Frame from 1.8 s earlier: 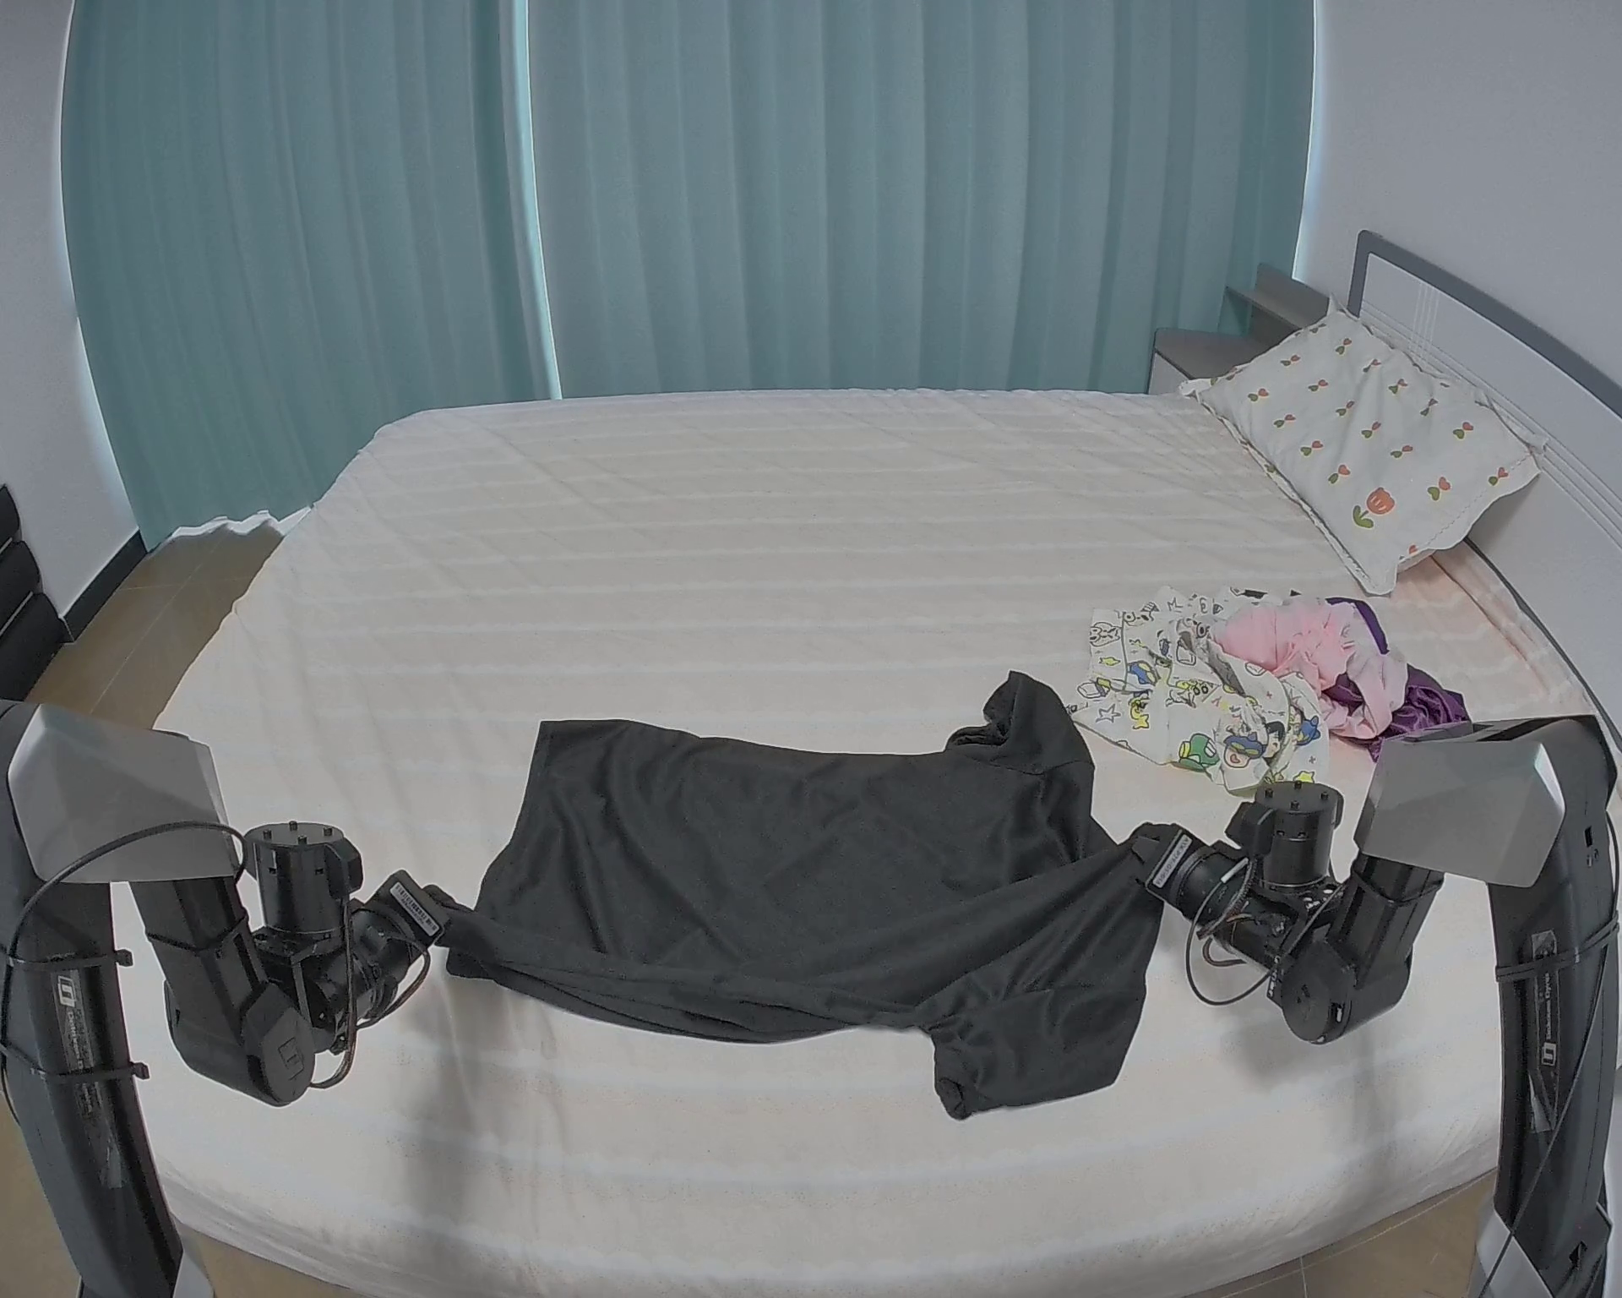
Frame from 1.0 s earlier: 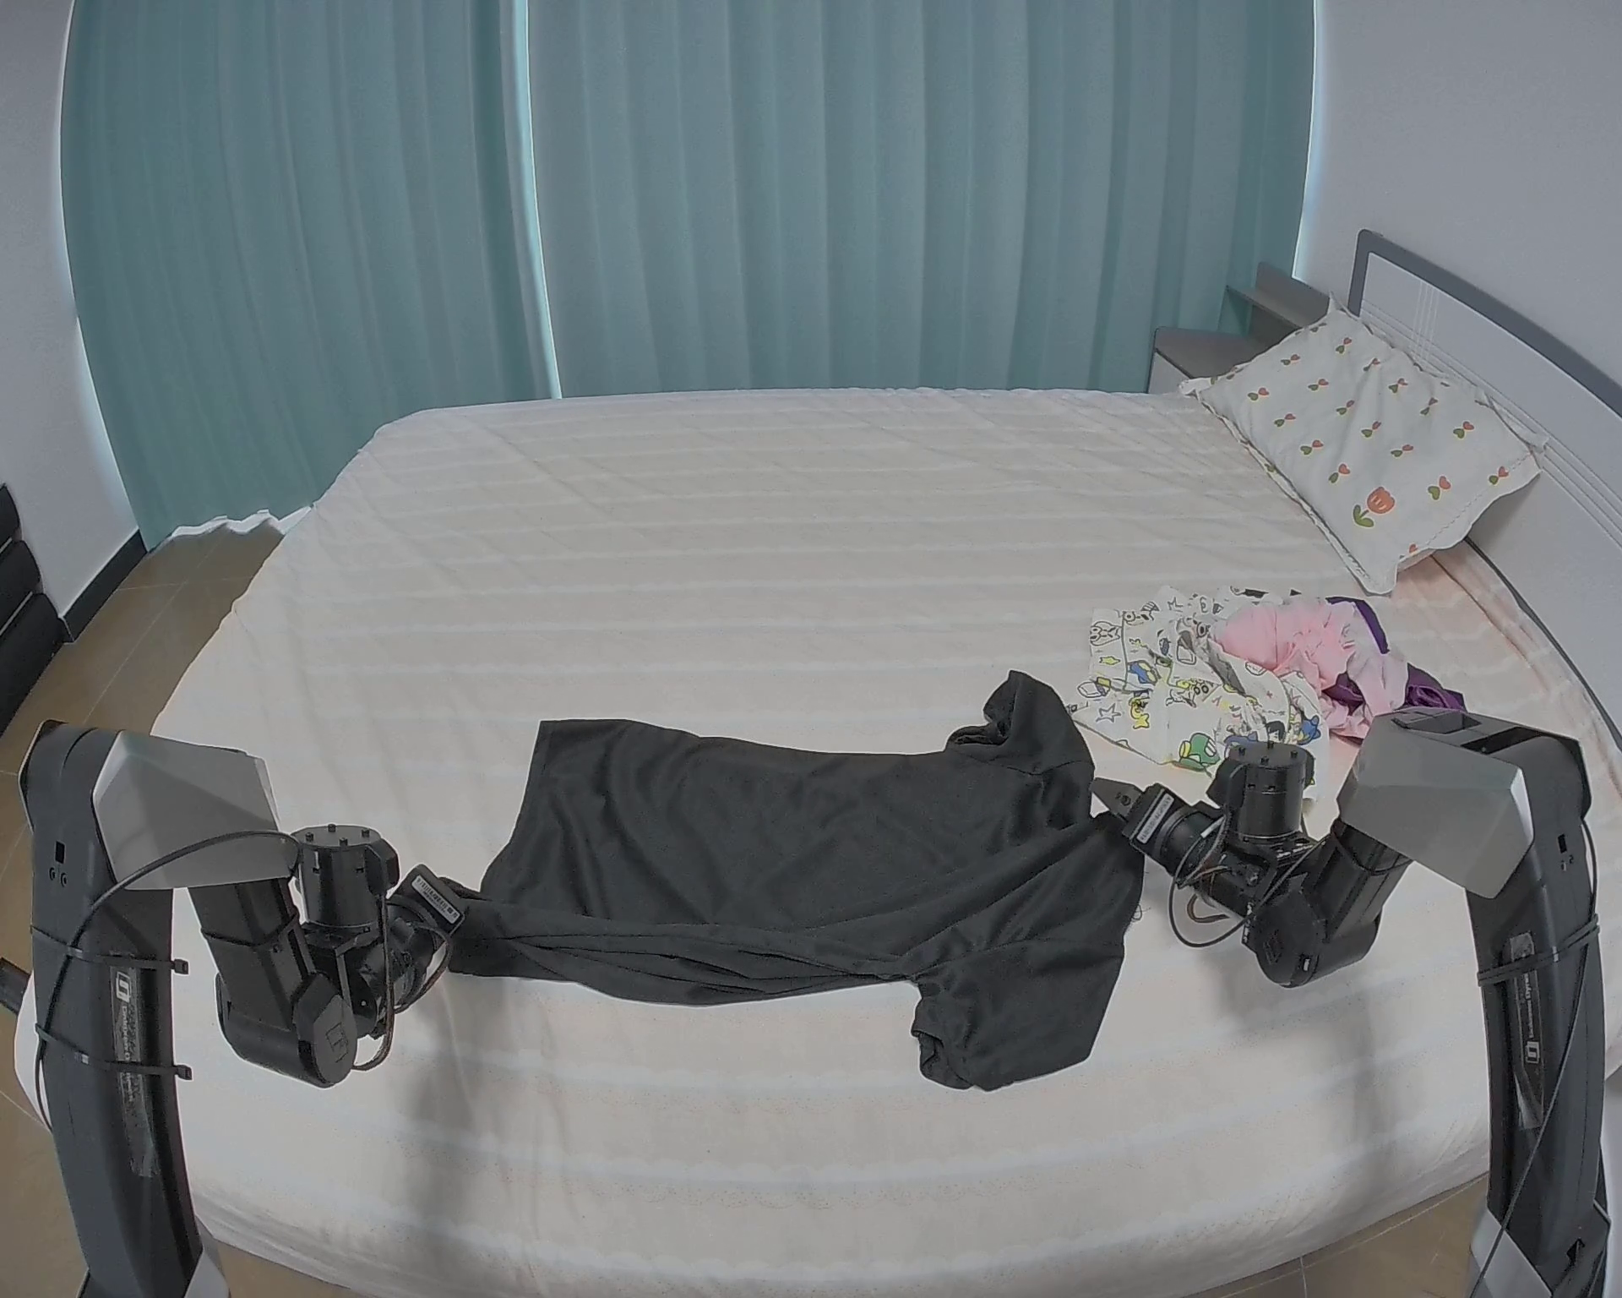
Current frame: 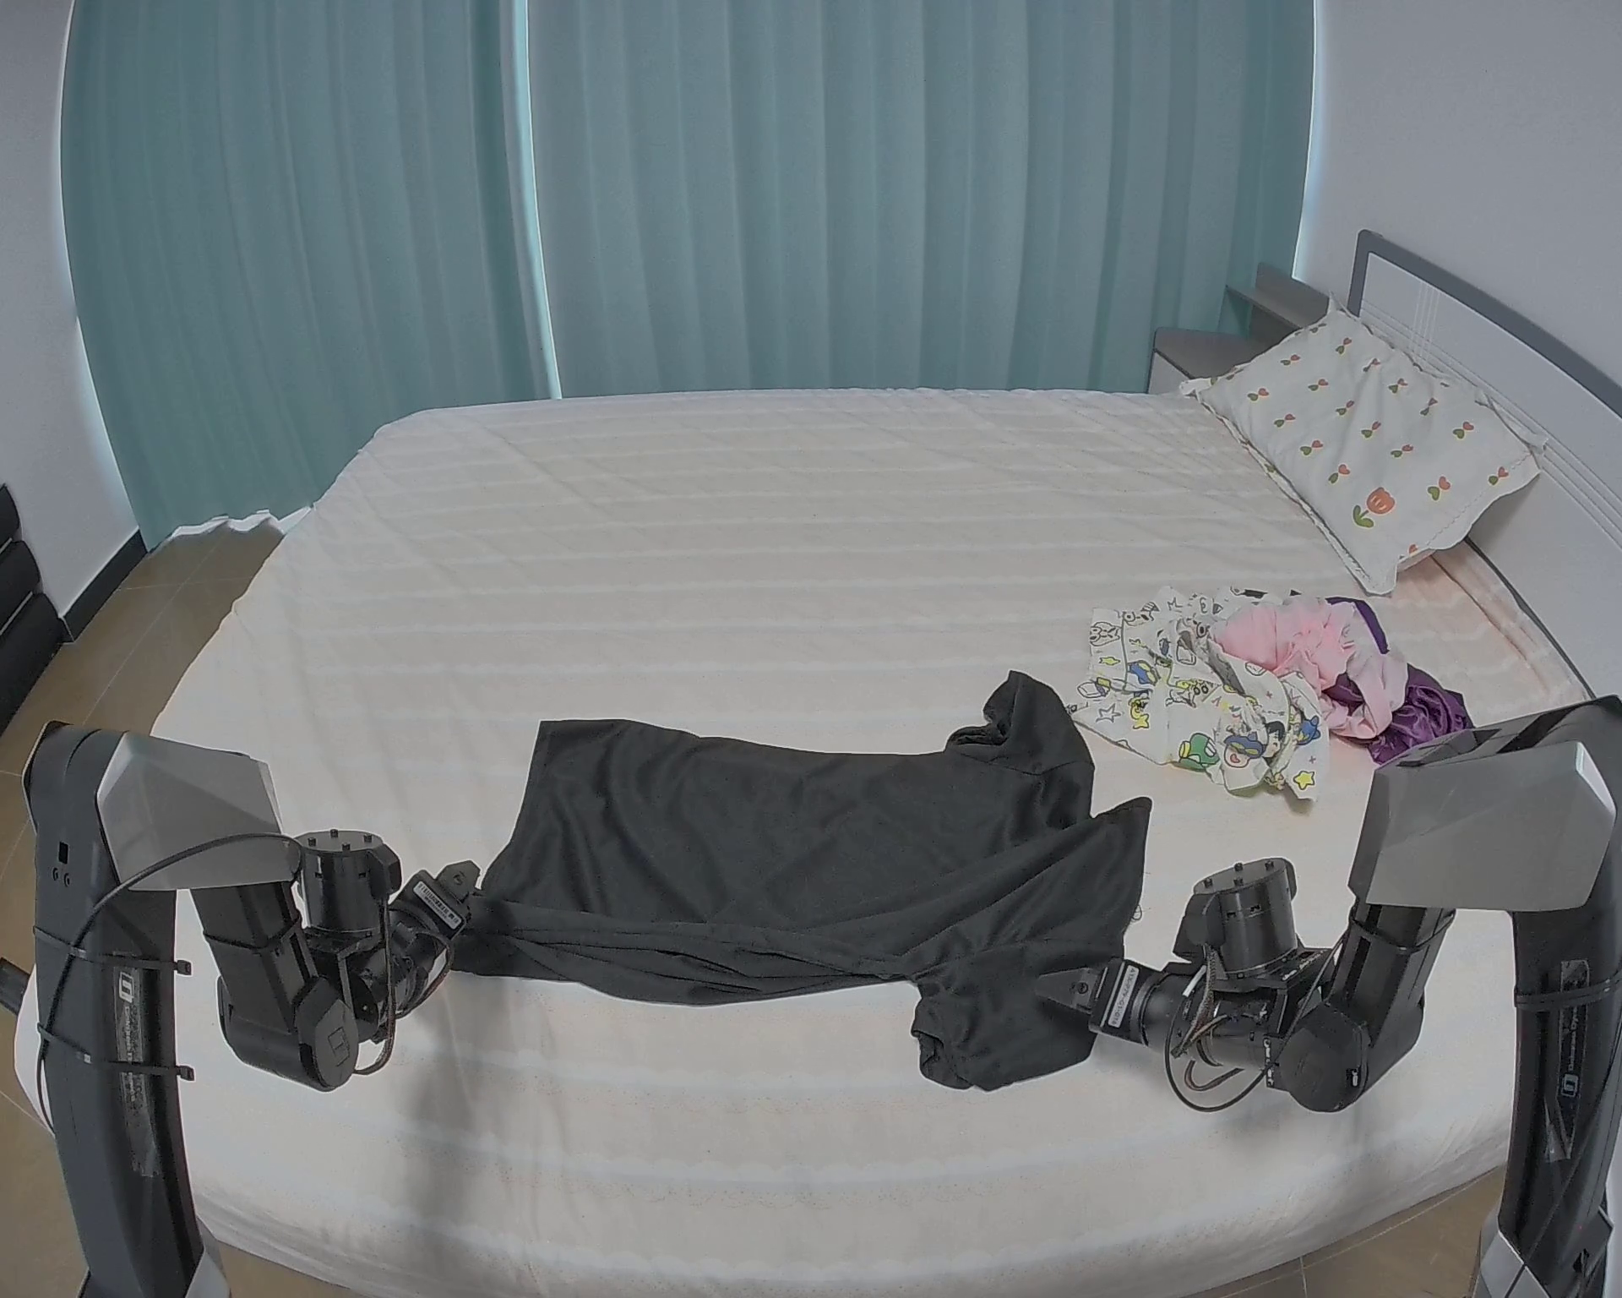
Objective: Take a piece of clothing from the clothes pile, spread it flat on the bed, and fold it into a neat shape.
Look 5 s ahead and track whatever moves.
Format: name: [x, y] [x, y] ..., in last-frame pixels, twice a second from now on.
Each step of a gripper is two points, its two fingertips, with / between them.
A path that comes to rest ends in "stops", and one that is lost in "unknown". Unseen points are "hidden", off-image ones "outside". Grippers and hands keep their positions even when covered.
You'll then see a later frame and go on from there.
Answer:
robot's left gripper: [410, 942]/[470, 871] [408, 943]/[468, 871] [401, 943]/[459, 870] [401, 943]/[459, 870] [402, 949]/[462, 877] [410, 930]/[476, 860] [444, 927]/[528, 876] [489, 914]/[534, 894] [487, 901]/[492, 899] [453, 883]/[470, 874] [469, 911]/[560, 870]
robot's right gripper: [1043, 980]/[1130, 1011] [1003, 1010]/[1096, 1034] [960, 1003]/[1063, 1027] [1006, 1028]/[1080, 1042] [1058, 1034]/[1064, 1035] [1116, 1059]/[1121, 1060] [1117, 1075]/[1123, 1076] stops

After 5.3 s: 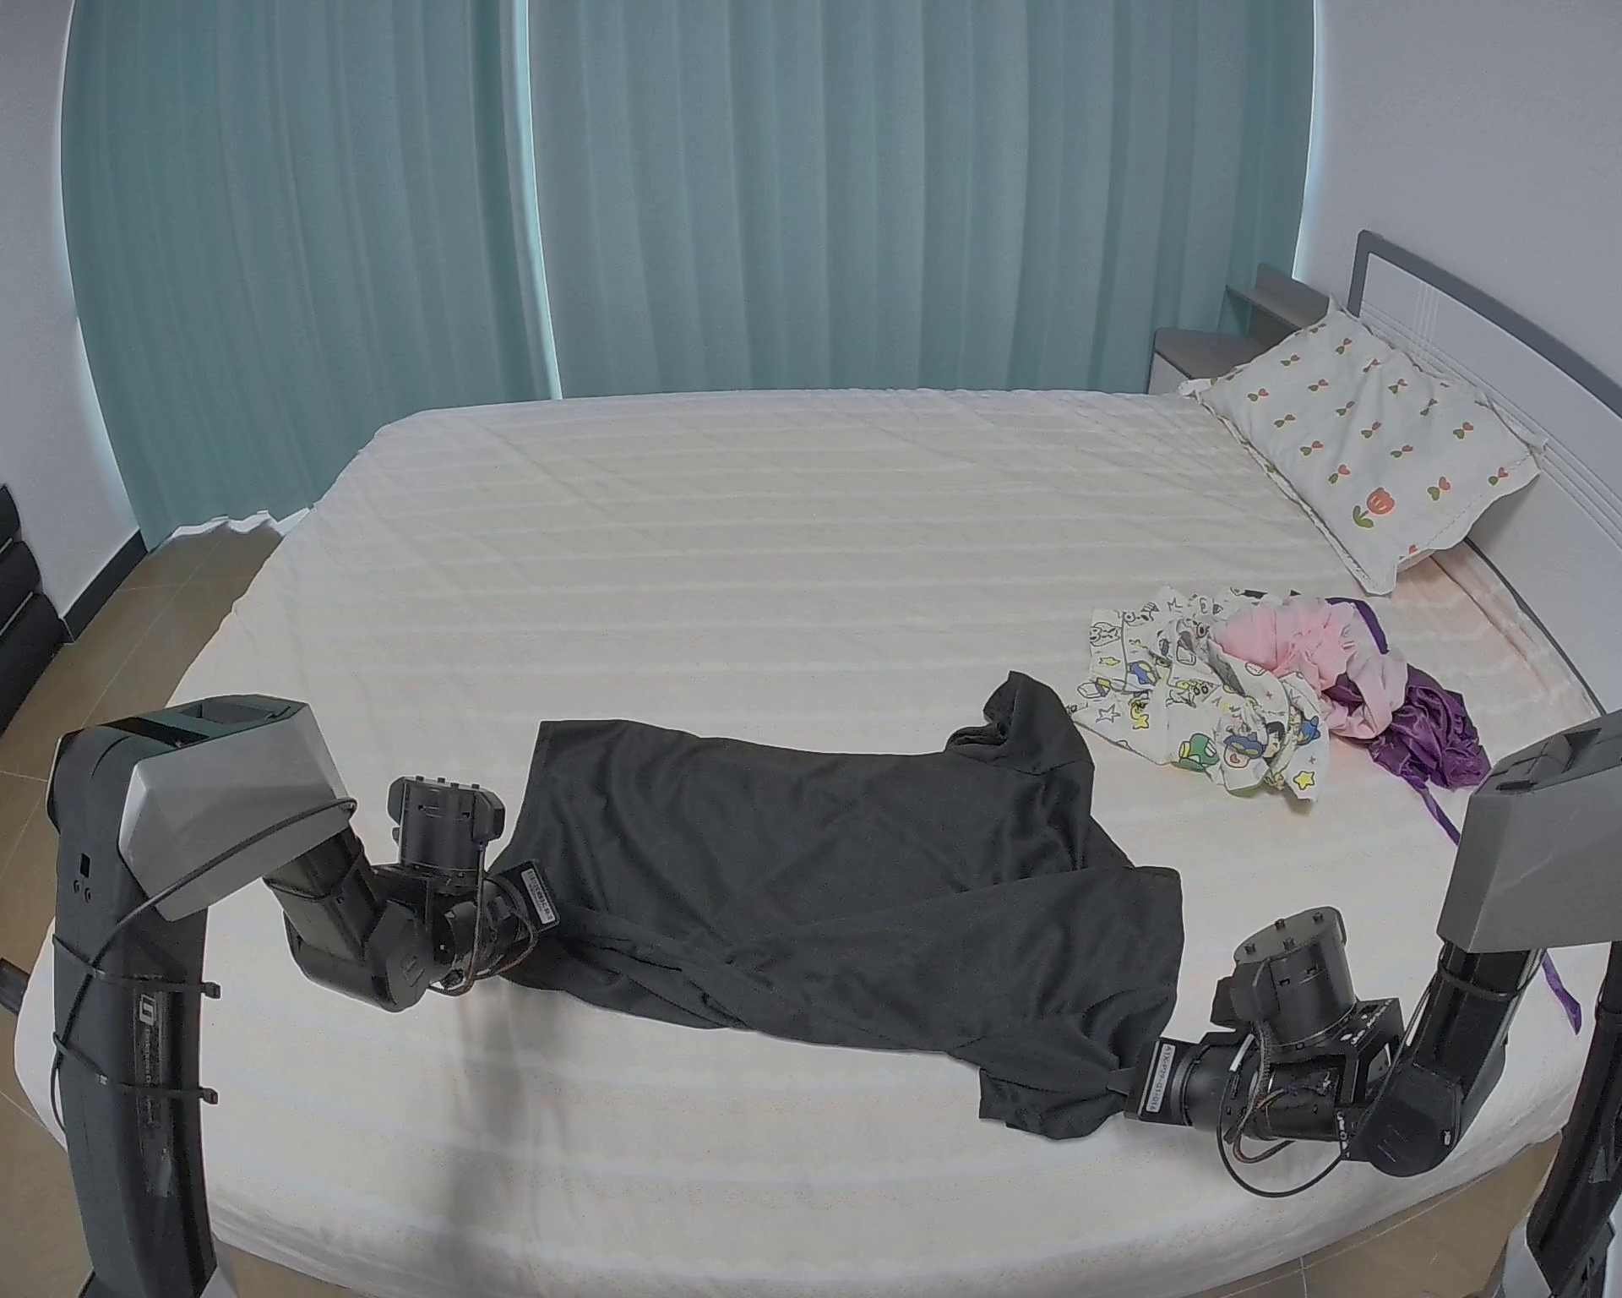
black T-shirt: [867, 897] [865, 903] [852, 927] [829, 973] [820, 1008] [817, 1017] [816, 1019] [816, 1019] [827, 1043] [848, 1063] [872, 1067]
robot's left gripper: [502, 910]/[550, 890] [482, 909]/[487, 907] [414, 999]/[421, 997] [380, 1123]/[386, 1122] [369, 1203]/[376, 1204] [328, 1202]/[443, 1203] [341, 1113]/[444, 1088] [388, 1045]/[470, 987] [398, 1074]/[476, 1015] [399, 1085]/[476, 1025] [402, 1087]/[479, 1027]
robot's right gripper: [1115, 1075]/[1120, 1076] [1123, 1080]/[1129, 1081] [1152, 1108]/[1158, 1108] [1170, 1163]/[1175, 1163] [1190, 1228]/[1196, 1227] [1137, 1224]/[1246, 1201] [1130, 1051]/[1229, 1066] [1117, 980]/[1207, 1023] [1113, 1003]/[1204, 1043] stops

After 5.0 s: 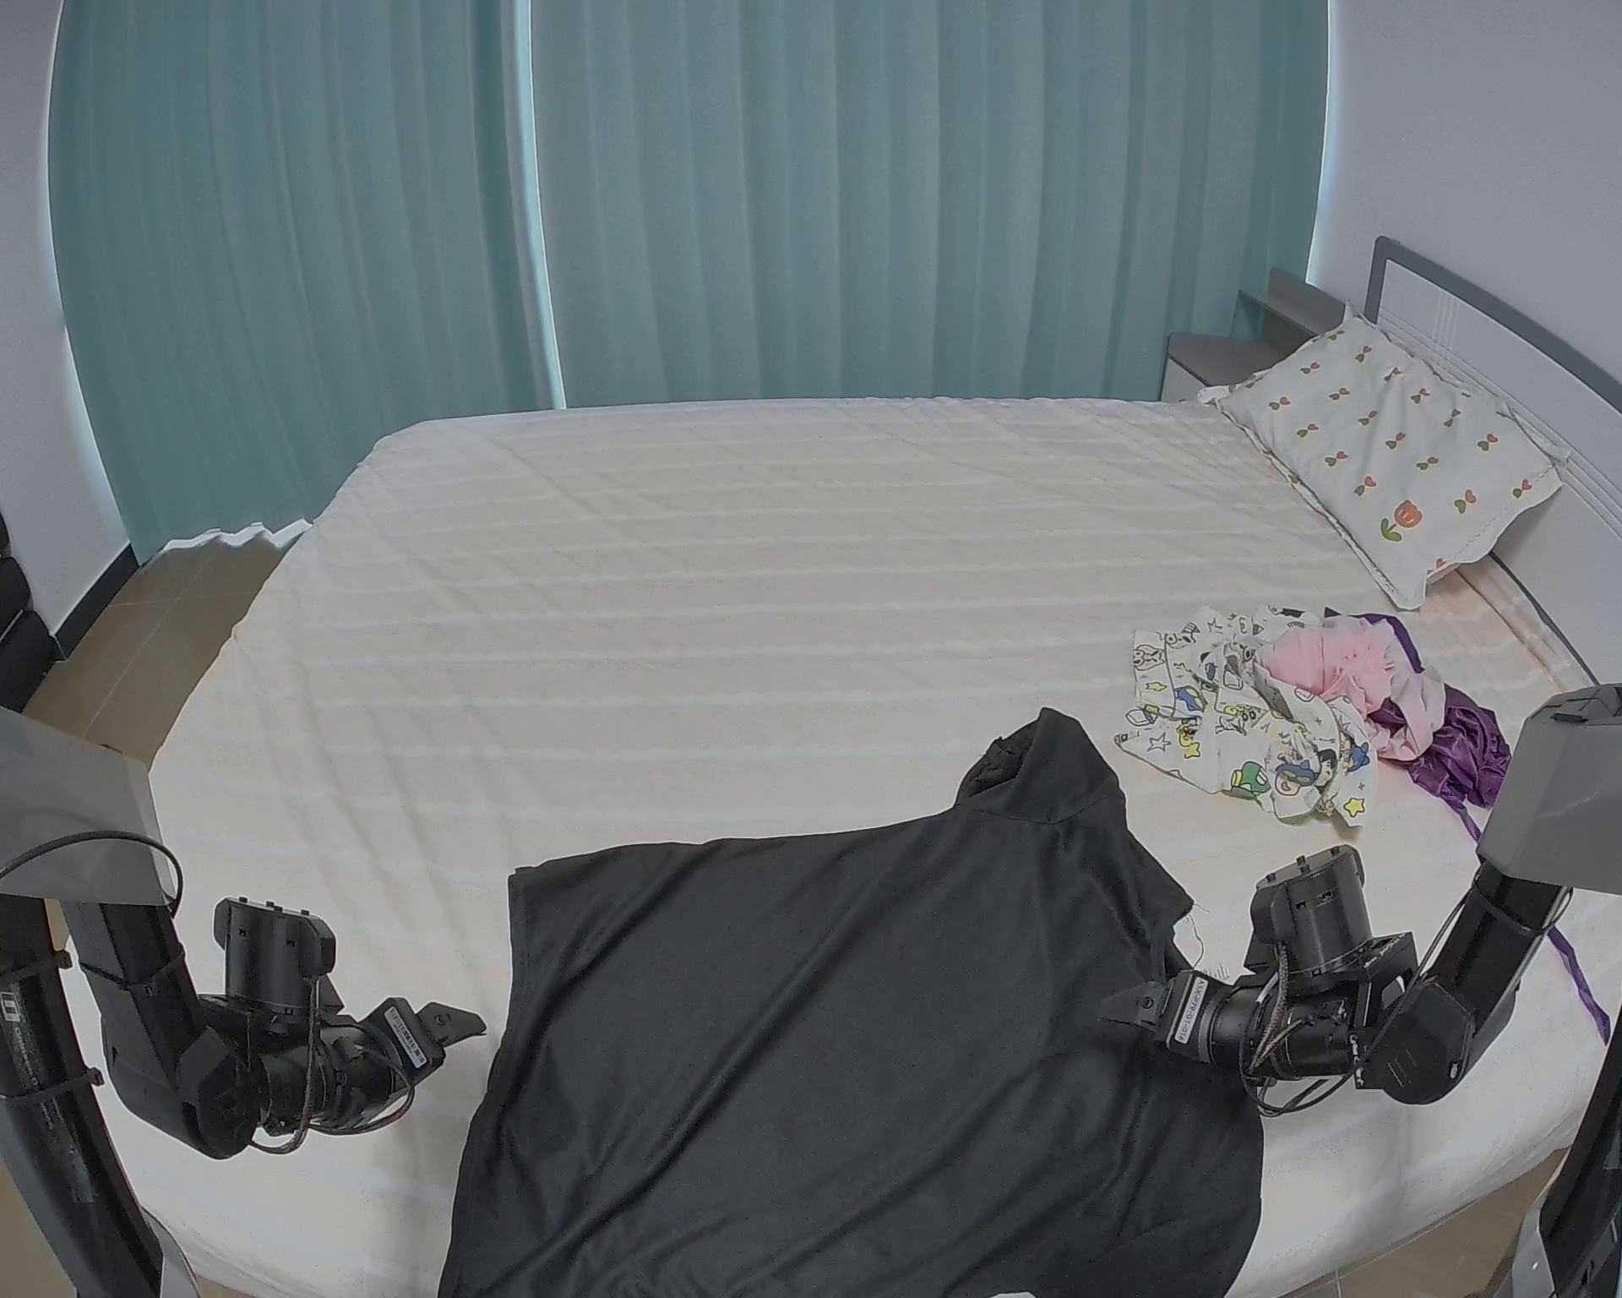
robot's left gripper: [402, 1087]/[479, 1027] [427, 958]/[497, 888] [491, 902]/[571, 850] [514, 831]/[519, 828] [496, 801]/[501, 798] [444, 830]/[525, 782] [447, 925]/[517, 852] [457, 958]/[519, 880] [457, 975]/[521, 899] stops
robot's right gripper: [1106, 1007]/[1199, 1046] [1107, 991]/[1198, 1032] [1105, 997]/[1196, 1037] [1105, 997]/[1196, 1037] [1105, 979]/[1194, 1025] [1114, 842]/[1190, 905] [1106, 745]/[1183, 797] [1082, 775]/[1155, 821] [1123, 814]/[1192, 864] [1141, 881]/[1210, 921] [1153, 878]/[1175, 892]

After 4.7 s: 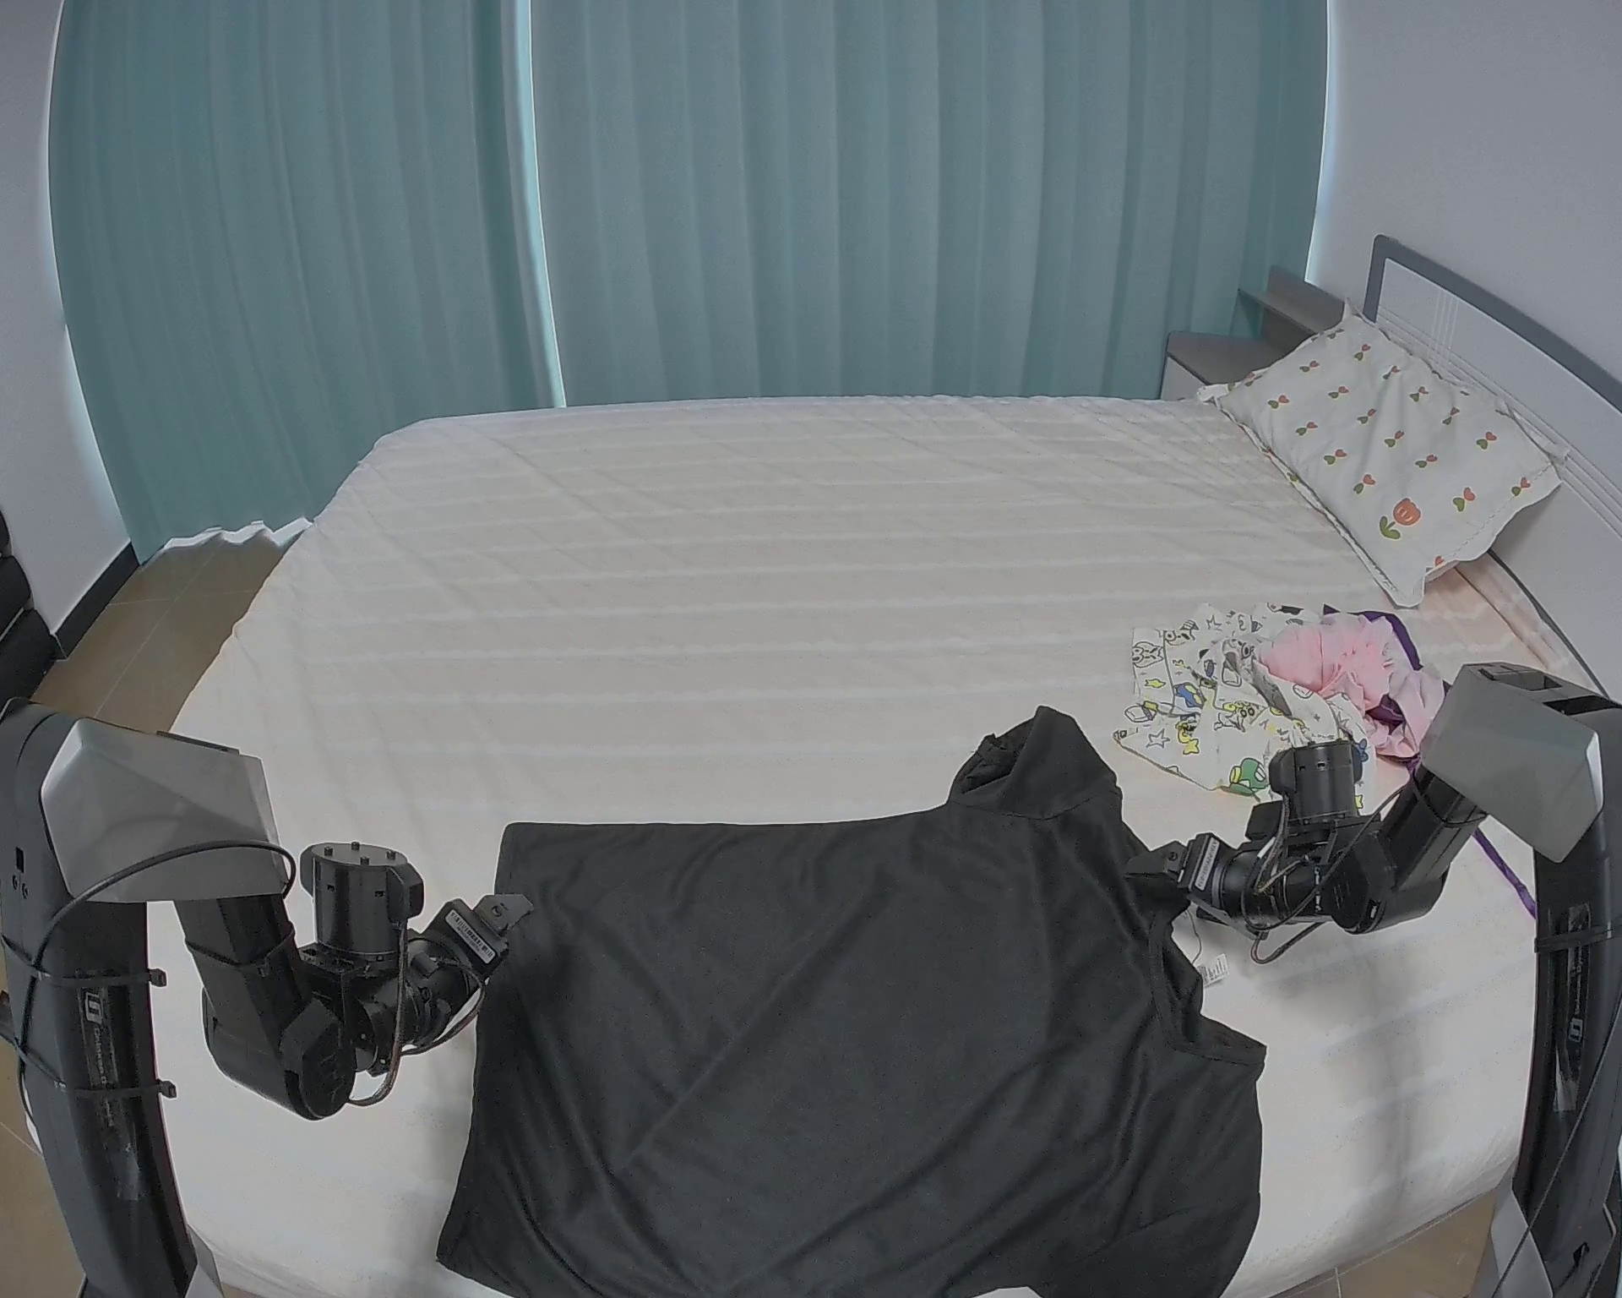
robot's right gripper: [1132, 867]/[1199, 910] [1177, 862]/[1181, 865] [1186, 820]/[1190, 822] [1168, 835]/[1234, 876] [1164, 930]/[1230, 961] [1197, 964]/[1204, 967] [1243, 967]/[1248, 969] [1267, 975]/[1271, 977] [1230, 896]/[1297, 926] [1147, 748]/[1215, 793] [1069, 768]/[1144, 809]

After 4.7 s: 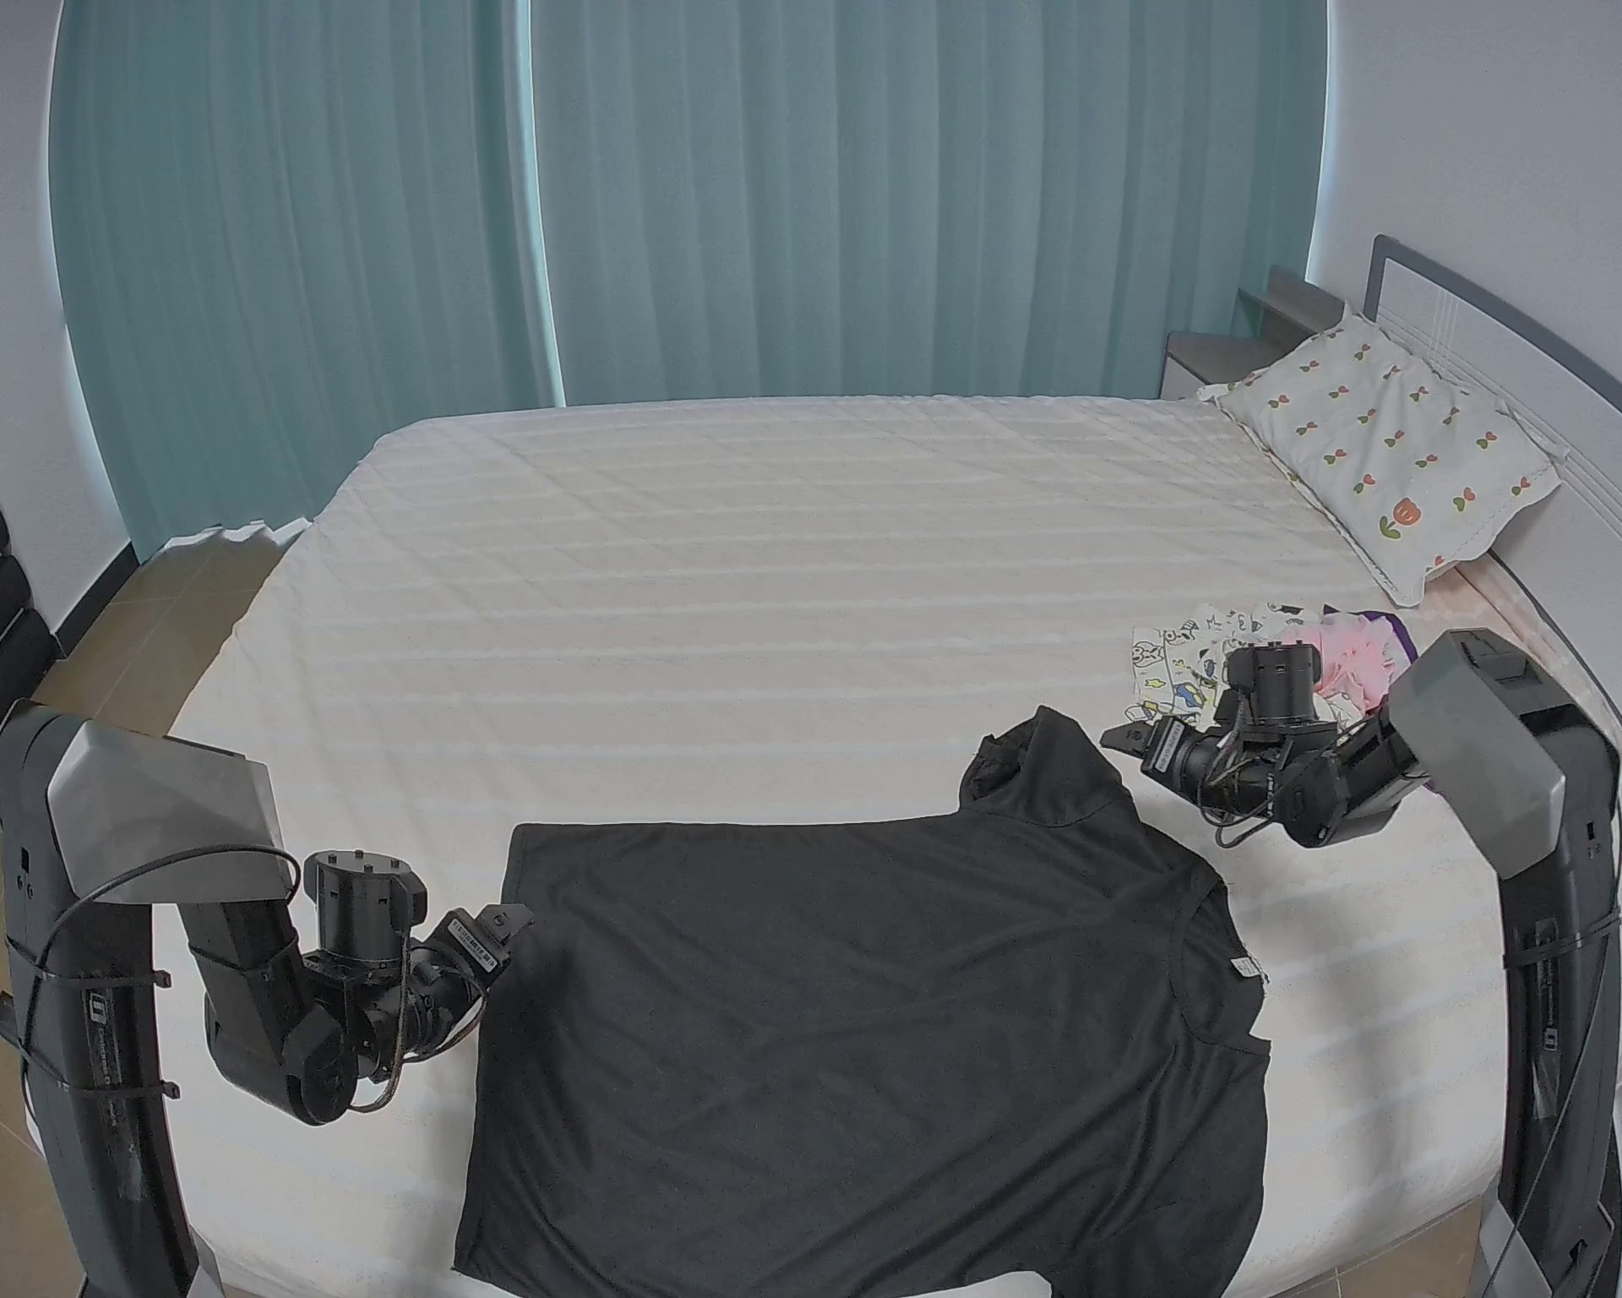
black T-shirt: [879, 1047] [880, 1047] [881, 1047] [882, 1047] [882, 1047] [883, 1044] [884, 1043] [884, 1040] [885, 994] [887, 923] [887, 890]
robot's left gripper: [461, 991]/[526, 916] [463, 996]/[529, 921] [464, 995]/[530, 921] [464, 995]/[530, 921] [463, 996]/[529, 921] [463, 996]/[530, 922] [463, 992]/[529, 918] [464, 984]/[528, 909] [464, 979]/[533, 909] [445, 1083]/[529, 1025] [461, 1095]/[552, 1047]
robot's right gripper: [1108, 738]/[1179, 783] [1071, 780]/[1125, 809] [1127, 809]/[1132, 812] [1098, 772]/[1170, 810] [1077, 740]/[1149, 784] [1114, 723]/[1117, 725] [1110, 707]/[1130, 721] [1104, 738]/[1173, 786] [1158, 814]/[1229, 871] [1206, 902]/[1267, 969] [1190, 936]/[1253, 1000]

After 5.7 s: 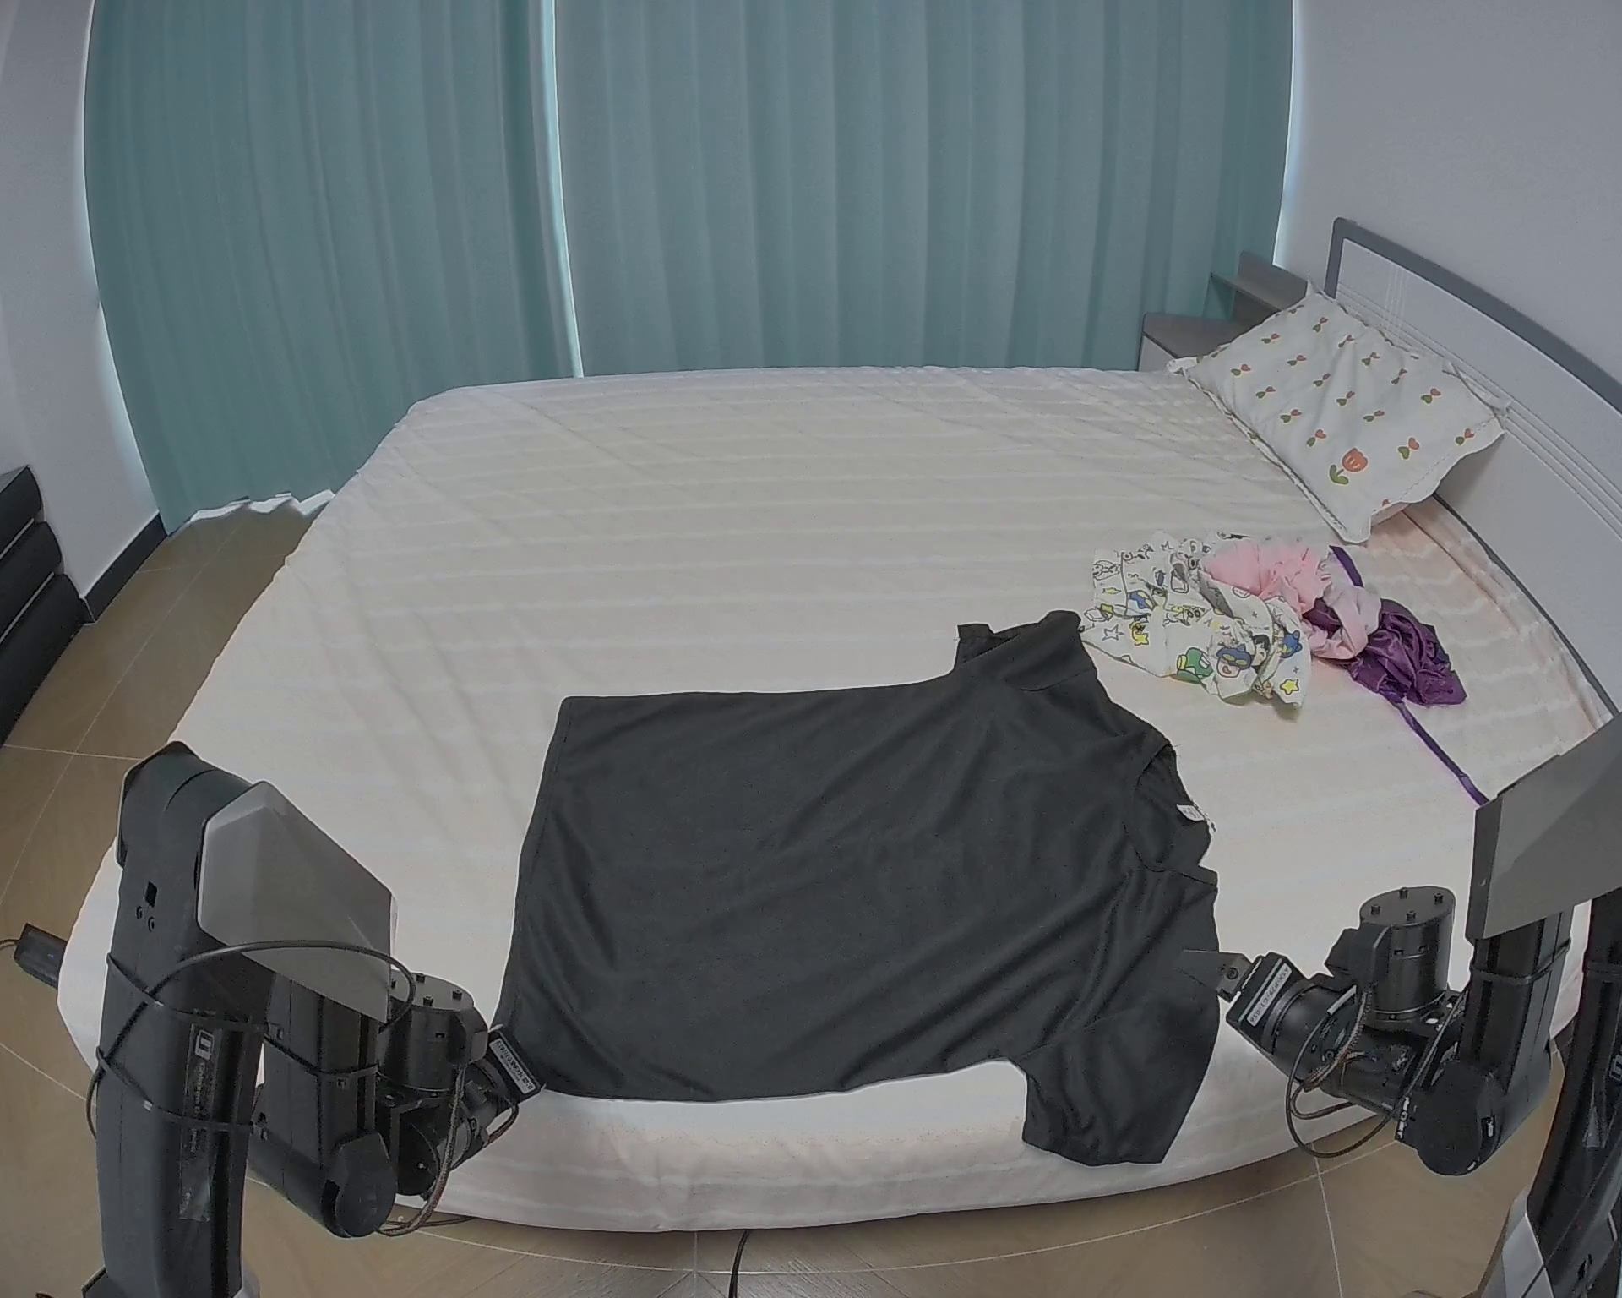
robot's left gripper: [493, 1057]/[508, 1049] [485, 1062]/[489, 1058] [480, 1046]/[485, 1042] [480, 1042]/[484, 1038] [481, 1043]/[485, 1038] [480, 1043]/[485, 1038] [480, 1043]/[485, 1038] [480, 1042]/[485, 1038] [481, 1043]/[485, 1038] [481, 1043]/[485, 1038] [468, 1054]/[473, 1050]
robot's right gripper: [1184, 958]/[1249, 1018] [1179, 980]/[1254, 1013] [1181, 978]/[1205, 989] [1186, 911]/[1191, 913] [1157, 869]/[1226, 897] [1198, 932]/[1259, 976] [1171, 1053]/[1241, 1083] [1141, 1058]/[1214, 1082] [1165, 1065]/[1189, 1073] [1217, 1082]/[1221, 1084] [1275, 1085]/[1279, 1086]

